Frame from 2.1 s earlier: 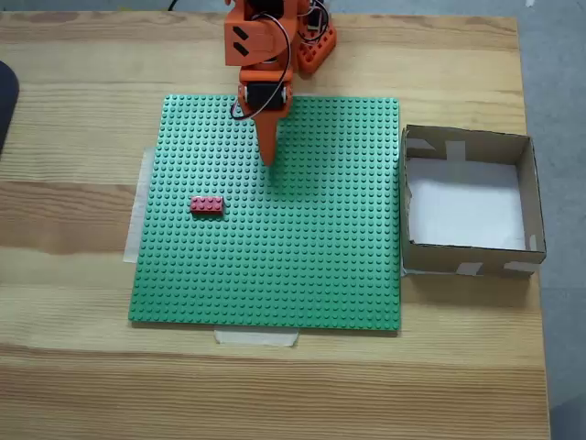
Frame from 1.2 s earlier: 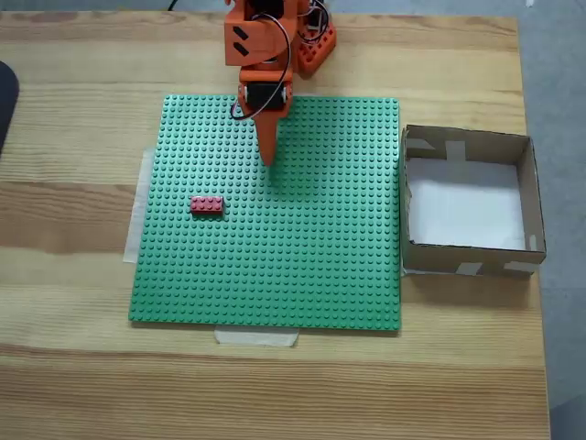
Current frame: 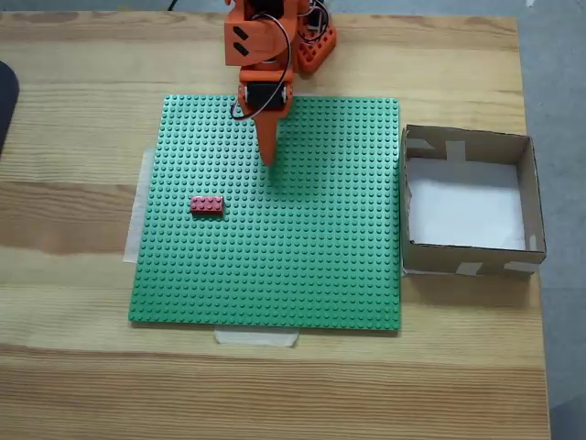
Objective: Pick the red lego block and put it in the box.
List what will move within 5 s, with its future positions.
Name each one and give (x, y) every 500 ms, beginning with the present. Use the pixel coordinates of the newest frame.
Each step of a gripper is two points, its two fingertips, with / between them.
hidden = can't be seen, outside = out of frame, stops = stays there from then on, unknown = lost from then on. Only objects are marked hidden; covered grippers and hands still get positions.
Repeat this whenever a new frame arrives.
orange gripper: (267, 164)/(268, 162) (267, 164)/(268, 162) (266, 163)/(266, 161) (255, 158)/(256, 155) (240, 163)/(241, 160) (223, 172)/(224, 168) (212, 194)/(214, 179) (204, 213)/(208, 186) (200, 220)/(206, 190) (200, 223)/(206, 192) (200, 226)/(206, 195)

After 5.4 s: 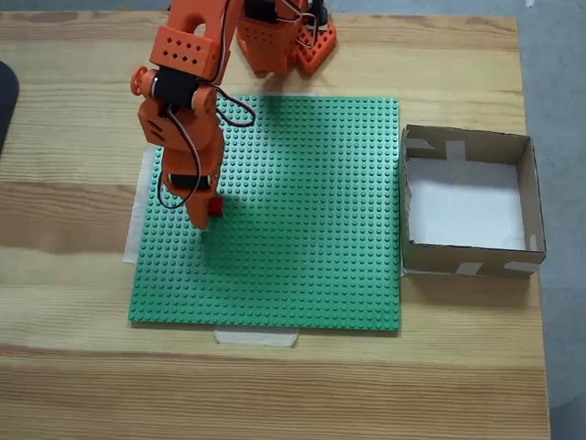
red lego block: (207, 205) (207, 205) (207, 205) (205, 205) (204, 207) (211, 210) (262, 209) (323, 201) (389, 176) (444, 160) (458, 172)
orange gripper: (201, 227)/(206, 197) (202, 225)/(207, 198) (203, 217)/(207, 199) (201, 216)/(205, 198) (199, 217)/(204, 200) (207, 220)/(211, 203) (261, 220)/(262, 203) (325, 211)/(321, 194) (396, 184)/(388, 170) (456, 166)/(444, 154) (470, 178)/(458, 167)

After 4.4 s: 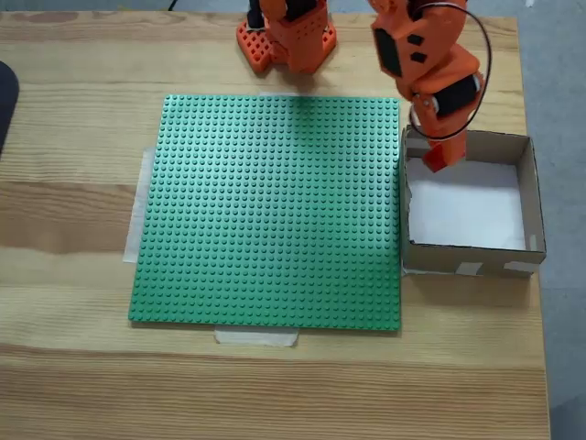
red lego block: (441, 157) (457, 171) (462, 175) (467, 172) (461, 205) stops
orange gripper: (452, 163)/(440, 151) (469, 178)/(457, 166) (475, 181)/(462, 170) (480, 178)/(467, 167) (485, 181)/(467, 165) (426, 155)/(411, 141) (349, 147)/(342, 137) (262, 150)/(263, 146) (259, 156)/(260, 153) (262, 158)/(263, 156) (264, 161)/(265, 159)

